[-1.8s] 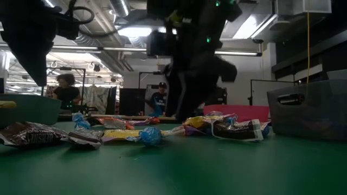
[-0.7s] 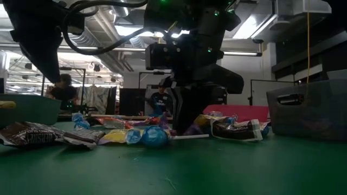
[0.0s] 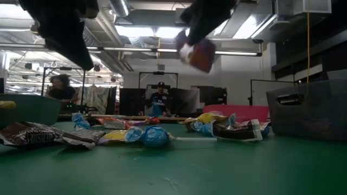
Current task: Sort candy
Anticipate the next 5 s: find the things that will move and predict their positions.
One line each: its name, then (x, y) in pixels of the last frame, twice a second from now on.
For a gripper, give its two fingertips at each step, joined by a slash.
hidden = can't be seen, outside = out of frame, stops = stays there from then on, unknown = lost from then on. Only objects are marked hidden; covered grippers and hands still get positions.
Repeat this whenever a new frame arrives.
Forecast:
purple and orange candy packet: (195, 51) (266, 59) hidden hidden hidden hidden hidden hidden hidden hidden hidden
yellow candy packet: (119, 137) (119, 137) (119, 137) (119, 137) (119, 137) (119, 137) (119, 137) (129, 119) (133, 92) (105, 46) (46, 62)
robot's left gripper: (90, 70)/(91, 68) (113, 53)/(114, 50) (114, 51)/(116, 49) (114, 51)/(116, 49) (116, 50)/(117, 47) (146, 49)/(145, 35) (131, 127)/(124, 127) (124, 142)/(121, 143) (126, 94)/(126, 94) (98, 42)/(98, 42) (29, 62)/(29, 62)
robot's right gripper: (192, 42)/(192, 42) (259, 45)/(258, 45) (320, 79)/(319, 79) (327, 84)/(323, 85) (332, 84)/(318, 86) (332, 84)/(317, 86) (332, 84)/(317, 86) (335, 83)/(320, 86) (321, 55)/(307, 62) (273, 32)/(265, 41) (263, 27)/(256, 38)

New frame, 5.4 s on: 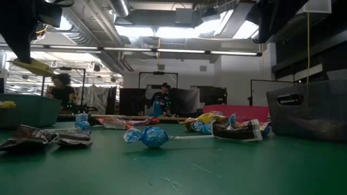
yellow candy packet: (34, 67) (24, 79) (14, 92) (4, 104) stops
robot's left gripper: (25, 64)/(25, 63) (23, 65)/(22, 62) (87, 51)/(93, 45) (112, 60)/(121, 56) (111, 89)/(122, 88) (112, 105)/(123, 104) (110, 119)/(122, 119) (114, 124)/(122, 125) (130, 108)/(133, 107) (95, 60)/(97, 57) outside
robot's right gripper: (273, 35)/(262, 43) (278, 49)/(268, 52) (277, 51)/(266, 52) (284, 54)/(272, 55) (284, 55)/(271, 55) (284, 55)/(271, 55) (284, 55)/(271, 55) (283, 55)/(270, 54) (274, 52)/(262, 52) (239, 33)/(229, 34) (175, 55)/(174, 54)

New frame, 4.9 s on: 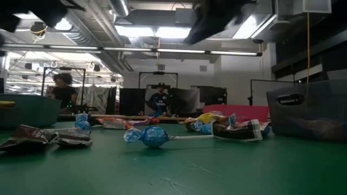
blue and green candy packet: hidden hidden hidden hidden hidden hidden hidden (125, 114) (127, 113) (130, 110) (134, 108)
robot's left gripper: outside outside outside (23, 51)/(25, 45) (92, 66)/(97, 66) (112, 98)/(116, 97) (115, 121)/(120, 122) (118, 123)/(119, 124) (131, 109)/(131, 109) (132, 109)/(132, 109) (135, 107)/(135, 107)
robot's right gripper: (186, 46)/(183, 45) (152, 79)/(155, 77) (144, 96)/(149, 97) (141, 102)/(147, 103) (141, 100)/(146, 101) (141, 100)/(146, 101) (140, 100)/(145, 102) (140, 100)/(145, 101) (139, 100)/(145, 100) (135, 105)/(137, 100) (144, 116)/(145, 109)

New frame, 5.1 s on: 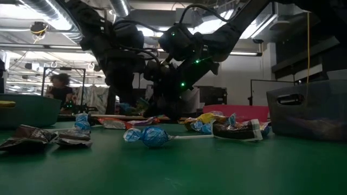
blue and green candy packet: (134, 107) (140, 106) (171, 95) (220, 75) (269, 56) hidden hidden hidden hidden hidden hidden
purple and red candy packet: (138, 123) (138, 123) (138, 123) (138, 123) (138, 123) (138, 123) (138, 123) (138, 123) (138, 123) (139, 123) (145, 120)
robot's left gripper: (136, 106)/(136, 106) (136, 107)/(136, 106) (137, 107)/(139, 106) (141, 105)/(143, 103) (146, 99)/(149, 99) (145, 99)/(149, 99) (145, 99)/(149, 99) (145, 100)/(149, 101) (144, 124)/(148, 126) (145, 129)/(147, 130) (150, 127)/(150, 127)
robot's right gripper: (144, 115)/(145, 109) (147, 114)/(147, 113) (173, 98)/(173, 98) (249, 61)/(249, 61) (289, 55)/(288, 55) (315, 40)/(315, 40) (320, 35)/(316, 43) (285, 48)/(281, 55) (266, 44)/(262, 53) (257, 42)/(252, 50) (243, 40)/(237, 47)

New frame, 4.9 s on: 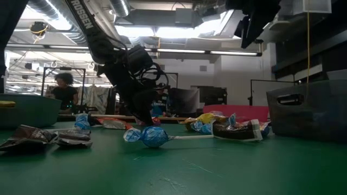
purple and red candy packet: (141, 123) (161, 107) (180, 90) (190, 78) (191, 75) (223, 73) (275, 68) (306, 66) hidden hidden hidden
robot's left gripper: (149, 129)/(149, 129) (159, 113)/(159, 113) (186, 84)/(186, 84) (196, 61)/(196, 61) (197, 58)/(197, 58) (197, 60)/(197, 59) (194, 66)/(197, 62) (194, 67)/(196, 62) (185, 72)/(189, 69) (166, 89)/(172, 88) (148, 100)/(157, 99)
robot's right gripper: (248, 39)/(243, 47) (228, 39)/(224, 44) (217, 48)/(213, 51) (211, 61)/(204, 64) (203, 59)/(199, 60) (207, 63)/(206, 63) (265, 47)/(265, 47) (325, 62)/(325, 62) (332, 63)/(323, 67) (336, 62)/(315, 70) (334, 63)/(312, 70)

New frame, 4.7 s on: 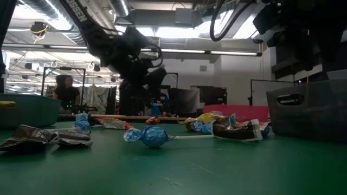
small red candy: (153, 121) (153, 121) (153, 121) (154, 121) (157, 120) (165, 116) (185, 96) (214, 57) (219, 73) (222, 83) hidden
robot's left gripper: (152, 97)/(161, 96) (150, 108)/(158, 106) (148, 119)/(156, 119) (148, 125)/(154, 125) (150, 125)/(151, 125) (160, 121)/(160, 121) (180, 108)/(180, 108) (211, 63)/(211, 63) (215, 67)/(215, 67) (218, 90)/(218, 89) (217, 89)/(220, 87)
robot's right gripper: (334, 63)/(312, 70) (333, 63)/(312, 71) (324, 64)/(304, 72) (323, 64)/(303, 72) (323, 64)/(303, 72) (323, 64)/(303, 72) (323, 64)/(303, 72) (316, 64)/(295, 72) stops

